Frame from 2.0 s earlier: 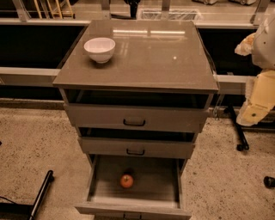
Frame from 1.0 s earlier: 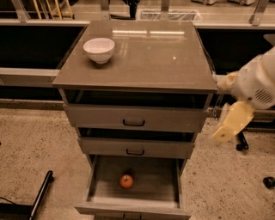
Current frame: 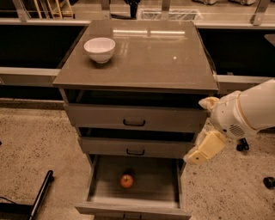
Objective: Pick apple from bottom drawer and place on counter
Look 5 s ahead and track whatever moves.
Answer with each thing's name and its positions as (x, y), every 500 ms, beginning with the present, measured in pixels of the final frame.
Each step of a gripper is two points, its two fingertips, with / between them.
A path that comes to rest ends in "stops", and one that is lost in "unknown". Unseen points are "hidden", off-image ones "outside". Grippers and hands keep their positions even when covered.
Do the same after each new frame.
robot gripper with yellow fingers: (199, 102)/(186, 159) (182, 124)/(167, 179) (169, 137)/(153, 187) (159, 139)/(146, 193) (151, 150)/(141, 202) (148, 157)/(139, 206) (144, 158)/(135, 205) (130, 163)/(124, 204) (127, 166)/(120, 203) (124, 171)/(118, 207) (124, 171)/(115, 206)

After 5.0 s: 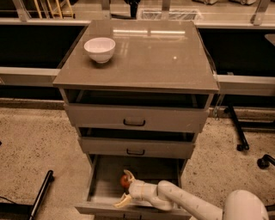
robot gripper with yellow fingers: (124, 171)/(115, 206) (126, 167)/(115, 200) (128, 165)/(116, 196) (128, 166)/(116, 195) (126, 169)/(116, 192) (122, 172)/(118, 186) (124, 170)/(120, 184) (122, 170)/(120, 186) (119, 171)/(119, 187) (117, 172)/(117, 189) (114, 172)/(116, 190)

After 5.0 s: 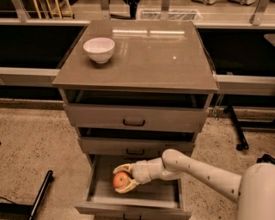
red apple: (122, 180) (120, 184) (118, 187) (116, 186) (113, 176) (113, 171) (117, 158) (123, 148) (124, 142) (128, 123) (132, 102)
robot gripper with yellow fingers: (114, 172)/(116, 190) (111, 176)/(116, 195) (109, 180)/(116, 200) (107, 178)/(113, 199) (104, 166)/(103, 189) (104, 161)/(102, 182) (110, 147)/(106, 166) (116, 136)/(112, 155) (117, 129)/(113, 149) (122, 109)/(117, 129) (127, 88)/(121, 107)

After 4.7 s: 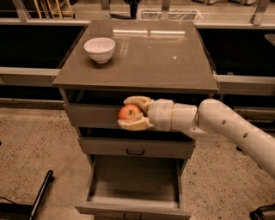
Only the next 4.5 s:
red apple: (130, 116) (133, 95) (135, 87) (135, 85) (139, 75) (149, 62) (156, 57) (159, 57) stops
robot gripper with yellow fingers: (124, 102)/(118, 122) (128, 81)/(122, 100) (130, 73)/(124, 91) (130, 70)/(124, 89) (135, 61)/(127, 79) (146, 47)/(136, 63) (154, 42)/(143, 56) (157, 43)/(146, 55) (155, 44)/(145, 56) (157, 43)/(146, 55)

